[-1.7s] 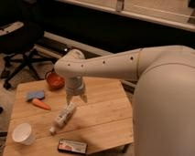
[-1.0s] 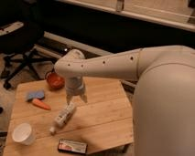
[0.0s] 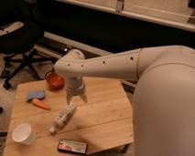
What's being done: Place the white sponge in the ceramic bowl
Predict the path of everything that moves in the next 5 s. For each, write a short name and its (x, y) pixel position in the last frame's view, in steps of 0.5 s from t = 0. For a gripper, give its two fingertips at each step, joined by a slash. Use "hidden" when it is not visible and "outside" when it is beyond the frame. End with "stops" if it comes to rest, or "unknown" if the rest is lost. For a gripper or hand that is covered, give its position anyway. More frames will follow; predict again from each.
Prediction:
robot's right gripper: (68, 102)/(87, 100) (68, 102)/(87, 99) (66, 90)/(83, 84) (56, 89)/(69, 78) (47, 89)/(55, 75) (46, 84)/(54, 70) (47, 83)/(55, 70) (47, 83)/(55, 69) (38, 79)/(41, 65) (37, 85)/(35, 70) (36, 90)/(32, 77)

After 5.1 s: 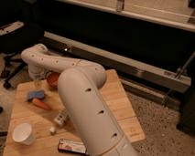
light blue sponge: (35, 96) (35, 96) (35, 96) (35, 96) (35, 96) (35, 97) (33, 92) (33, 82) (38, 72) (45, 74) (51, 75)
robot's right gripper: (37, 91)/(33, 78) (39, 93)/(35, 81) (41, 97)/(37, 85) (41, 99)/(37, 87) (39, 101)/(35, 89) (37, 100)/(35, 92) (35, 95)/(35, 94) (32, 80)/(31, 79) (44, 69)/(44, 68) (51, 73)/(51, 70) (53, 81)/(55, 68)

